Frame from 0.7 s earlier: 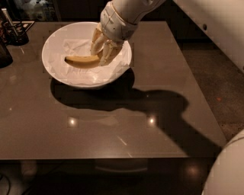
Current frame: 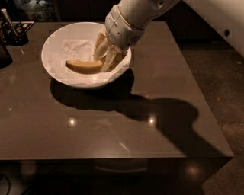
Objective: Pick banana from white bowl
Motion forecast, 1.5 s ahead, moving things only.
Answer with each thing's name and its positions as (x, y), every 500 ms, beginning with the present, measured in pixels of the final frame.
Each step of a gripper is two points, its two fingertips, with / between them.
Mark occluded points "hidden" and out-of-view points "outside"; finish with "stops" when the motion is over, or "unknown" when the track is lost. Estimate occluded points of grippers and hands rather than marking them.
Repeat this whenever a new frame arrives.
yellow banana: (95, 65) (97, 71) (100, 77) (101, 85)
robot gripper: (96, 61)/(103, 72) (99, 67)/(106, 78) (103, 73)/(109, 86) (104, 81)/(109, 94)

